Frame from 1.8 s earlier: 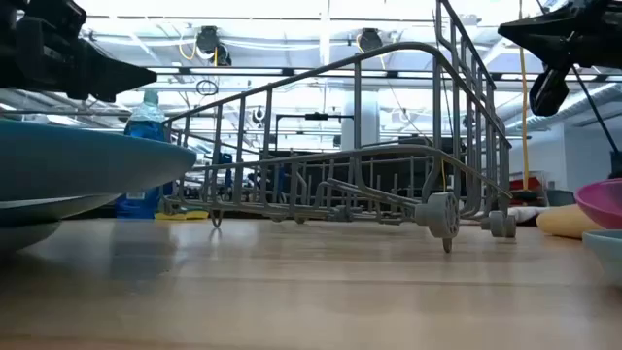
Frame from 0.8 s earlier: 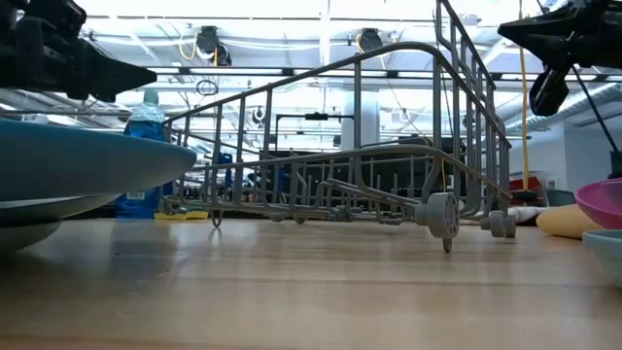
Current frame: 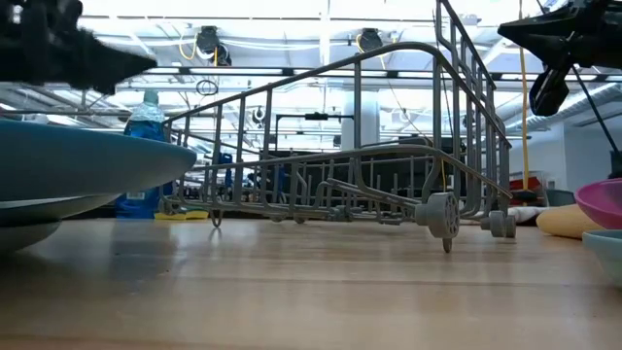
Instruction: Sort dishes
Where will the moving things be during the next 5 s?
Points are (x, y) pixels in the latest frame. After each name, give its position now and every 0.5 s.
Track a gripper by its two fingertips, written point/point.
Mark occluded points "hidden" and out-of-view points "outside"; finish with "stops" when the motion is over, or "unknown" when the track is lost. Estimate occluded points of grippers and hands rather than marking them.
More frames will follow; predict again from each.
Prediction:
blue plate: (44, 159) (44, 159) (44, 159) (44, 159) (44, 159) (42, 161) (34, 168) (34, 170) (35, 164) (41, 107) (49, 92)
robot's left gripper: (156, 60)/(155, 60) outside outside outside outside (0, 167)/outside (17, 164)/outside (31, 170)/(4, 157) (48, 172)/(25, 157) (41, 212)/(10, 208) (35, 219)/(30, 219)
robot's right gripper: (500, 30)/(500, 31) (500, 31)/(500, 32) (500, 31)/(500, 32) (500, 33)/(499, 34) (500, 30)/(500, 31) (506, 8)/(506, 9) outside outside outside stops

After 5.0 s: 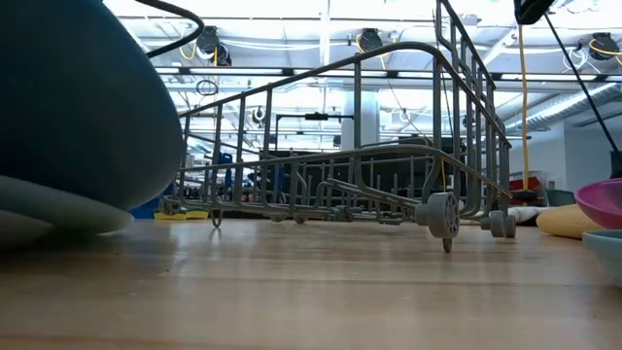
blue plate: (49, 92) (56, 81) (52, 89) (47, 97) (37, 137) (37, 138) (37, 138) (38, 138) (40, 136) (40, 135) (40, 127)
robot's left gripper: (35, 219)/(30, 219) (34, 219)/(34, 219) (39, 218)/(39, 218) (47, 205)/(47, 205) (70, 178)/(70, 178) (72, 178)/(72, 178) (74, 178)/(74, 178) (76, 177)/(76, 177) (78, 176)/(78, 176) (80, 175)/(80, 175) (83, 174)/(83, 174)
robot's right gripper: outside outside outside outside outside outside outside outside outside (149, 142)/(106, 71) (103, 160)/(79, 106)

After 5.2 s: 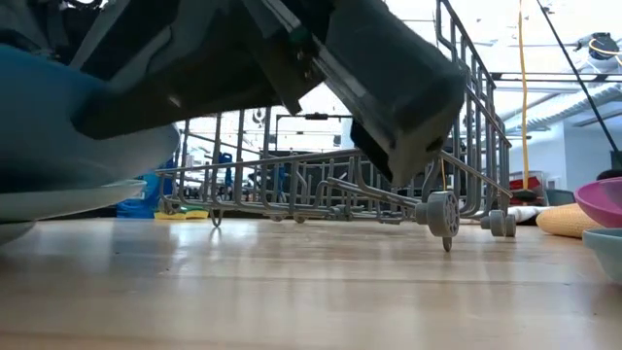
blue plate: (41, 123) (44, 100) (87, 1) hidden hidden (335, 0) (321, 0) (308, 0) (291, 16) (268, 54) (273, 99)
robot's left gripper: (84, 173)/(84, 173) (84, 167)/(84, 167) outside outside outside outside outside outside outside (253, 14)/(254, 13) (266, 53)/(266, 52)
robot's right gripper: (92, 141)/(83, 118) (84, 110)/(83, 108) outside outside outside outside outside outside outside outside outside

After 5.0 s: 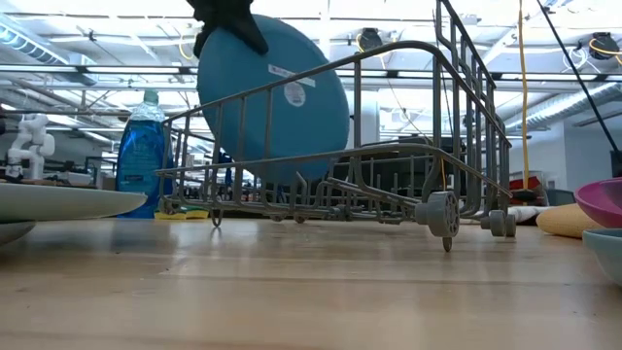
blue plate: (273, 99) (264, 91) (256, 99) (255, 110) (258, 115) (258, 117) (257, 119) (245, 133) stops
robot's left gripper: (266, 53)/(266, 52) (257, 46)/(258, 44) (255, 53)/(256, 52) (251, 68)/(253, 67) (253, 81)/(257, 76) (244, 67)/(254, 52) (231, 46)/(241, 30) (228, 18)/(235, 2) (128, 43)/(116, 25) (42, 43)/(4, 5) outside

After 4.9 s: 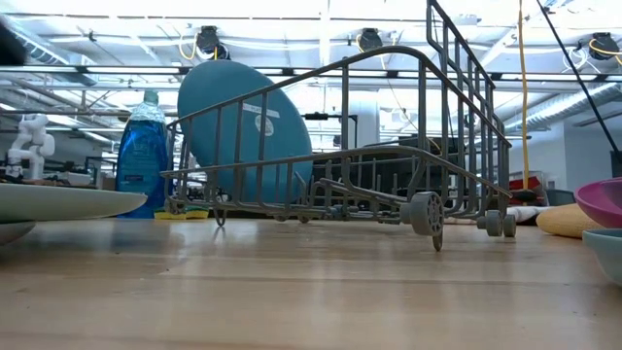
pale green plate: (24, 202) (24, 202) (25, 202) (20, 196) (16, 189) (22, 190) (30, 194) (39, 198) (41, 198) (42, 198) (41, 188)

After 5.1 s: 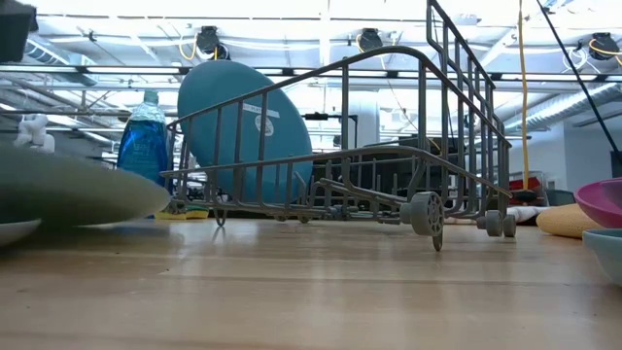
pale green plate: (41, 184) (60, 117) (101, 51) (211, 0) (249, 4) (271, 21) (293, 39) (301, 48) (294, 77) (288, 97) (287, 99)
robot's left gripper: outside outside outside outside outside outside outside outside (270, 8)/(270, 8) (269, 37)/(269, 37) (263, 46)/(263, 46)

